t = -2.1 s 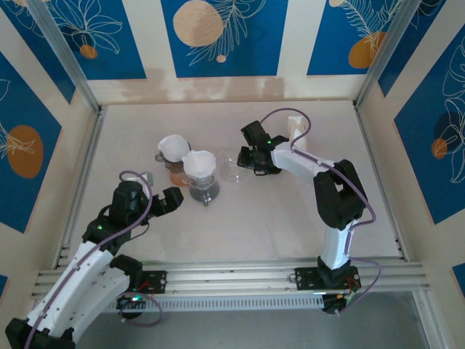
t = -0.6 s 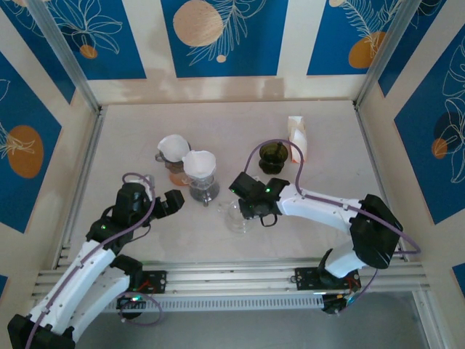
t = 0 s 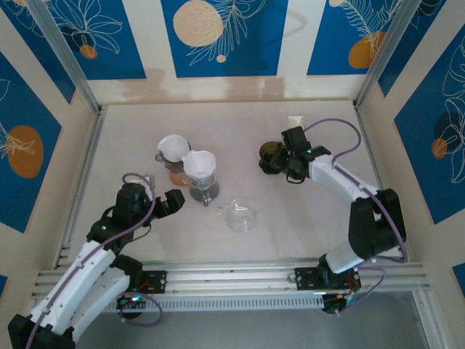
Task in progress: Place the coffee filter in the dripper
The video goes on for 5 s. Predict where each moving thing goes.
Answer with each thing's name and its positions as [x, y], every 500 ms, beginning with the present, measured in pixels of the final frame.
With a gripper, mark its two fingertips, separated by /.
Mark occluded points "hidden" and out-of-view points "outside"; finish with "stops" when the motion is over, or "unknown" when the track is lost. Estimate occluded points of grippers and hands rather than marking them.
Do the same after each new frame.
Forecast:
green dripper: [272, 158] [271, 160] [269, 163] [267, 165] [248, 194] [240, 205] stops
robot's right gripper: [276, 164]/[288, 170] [282, 158]/[289, 163] [282, 160]/[282, 160] [281, 167]/[281, 167] [256, 196]/[256, 196] [256, 198]/[256, 198] [255, 198]/[255, 198] [251, 195]/[265, 194] [277, 155]/[289, 158] [295, 134]/[305, 138] [292, 135]/[300, 138]

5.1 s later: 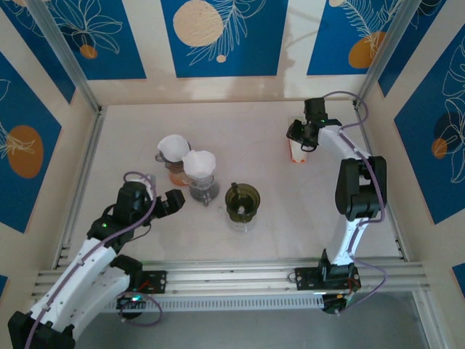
white paper filter: [298, 143] [299, 144] [300, 144] [297, 154] [266, 180] [258, 187] [250, 194] [245, 198] stops
robot's left gripper: [160, 204]/[181, 196] [160, 203]/[181, 195] [161, 202]/[182, 194] [160, 201]/[181, 193] [159, 200]/[180, 192] [159, 200]/[180, 192] [161, 200]/[181, 192] [162, 199]/[182, 192] [171, 193]/[184, 189] [200, 187]/[215, 189] [215, 185]/[233, 192]
robot's right gripper: [292, 134]/[299, 137] [294, 135]/[297, 136] [297, 133]/[297, 133] [299, 144]/[300, 144] [271, 171]/[272, 171] [256, 182]/[257, 182] [237, 184]/[238, 183] [232, 193]/[232, 192] [228, 191]/[238, 186] [254, 192]/[265, 189] [258, 191]/[270, 189]

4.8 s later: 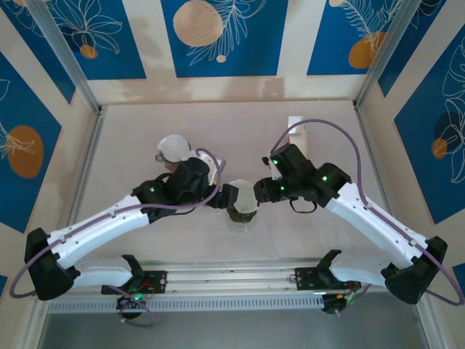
robot's left gripper: [216, 183]/[235, 191] [214, 188]/[230, 194] [214, 189]/[229, 196] [212, 189]/[229, 196] [209, 189]/[230, 198] [211, 190]/[231, 198] stops
robot's right gripper: [258, 192]/[270, 189] [255, 192]/[266, 189] [253, 193]/[255, 192] [257, 194]/[258, 194] [256, 193]/[256, 193] [255, 194]/[256, 193] [255, 194]/[256, 193] [254, 194]/[257, 193] [245, 196]/[262, 190] [244, 199]/[261, 193] [243, 205]/[260, 198]

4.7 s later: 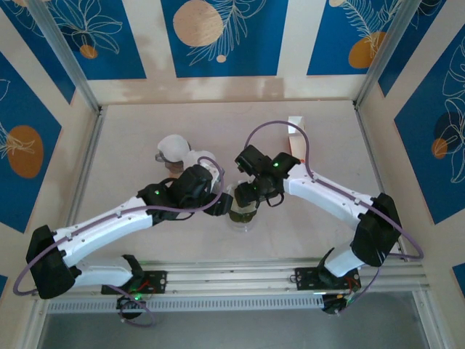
robot's right gripper: [243, 201]/[260, 194] [243, 205]/[260, 199] [243, 206]/[260, 199] [243, 206]/[260, 199] [242, 204]/[259, 197] [248, 198]/[266, 192] [252, 199]/[270, 195] [256, 190]/[274, 187] [253, 197]/[271, 193] [253, 196]/[271, 192] [258, 190]/[277, 187]

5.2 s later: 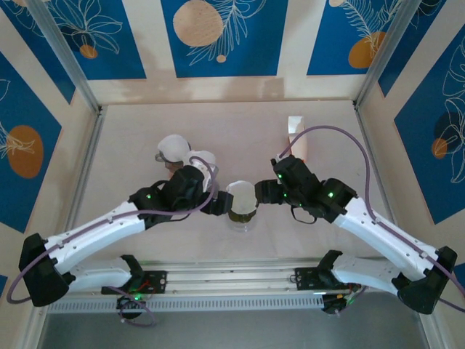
orange glass mug: [181, 172] hidden hidden [181, 172] [182, 171] [187, 169] [198, 165] [209, 161] stops
smoky brown dripper: [174, 155] [174, 155] [174, 155] [174, 155] [175, 154] [181, 152] [193, 149] [205, 146] stops
white paper filter: [174, 148] [174, 148] [174, 148] [174, 148] [174, 147] [180, 145] [192, 142] [205, 140] stops
robot's left gripper: [207, 190]/[230, 198] [182, 172]/[206, 173] [149, 162]/[160, 156] [154, 186]/[154, 186] [165, 175]/[165, 175] [176, 168]/[176, 168] [193, 163]/[193, 162] [194, 165]/[194, 165] [182, 171]/[182, 171] [169, 175]/[169, 174] [160, 191]/[172, 177]
robot's right gripper: [260, 188]/[279, 185] [262, 186]/[281, 183] [264, 185]/[283, 183] [267, 184]/[286, 182] [268, 184]/[287, 182] [269, 184]/[287, 183] [269, 186]/[287, 184] [269, 186]/[287, 184] [279, 202]/[289, 203] [268, 232]/[269, 232] [252, 236]/[252, 236]

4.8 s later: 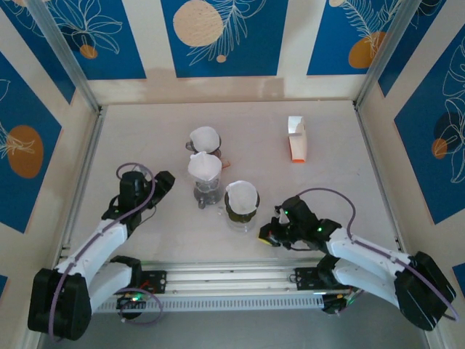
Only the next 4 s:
clear glass mug: [240, 215] [238, 209] [235, 203] [234, 200] stops
green dripper: [242, 203] [239, 197] [236, 191] [235, 187] stops
white paper filter: [241, 197] [239, 190] [236, 184] [235, 180] stops
robot's left gripper: [162, 188]/[171, 176] [158, 193]/[170, 179] [157, 194]/[169, 180] [145, 192]/[161, 175] [129, 167]/[151, 154] [122, 161]/[148, 156] [134, 168]/[159, 168] stops
robot's right gripper: [258, 237]/[258, 237] [247, 227]/[247, 227] [244, 212]/[244, 212] [253, 203]/[261, 208] [271, 183]/[293, 188] [283, 178]/[308, 185] [289, 172]/[314, 182] [304, 159]/[329, 167] [299, 165]/[323, 167]

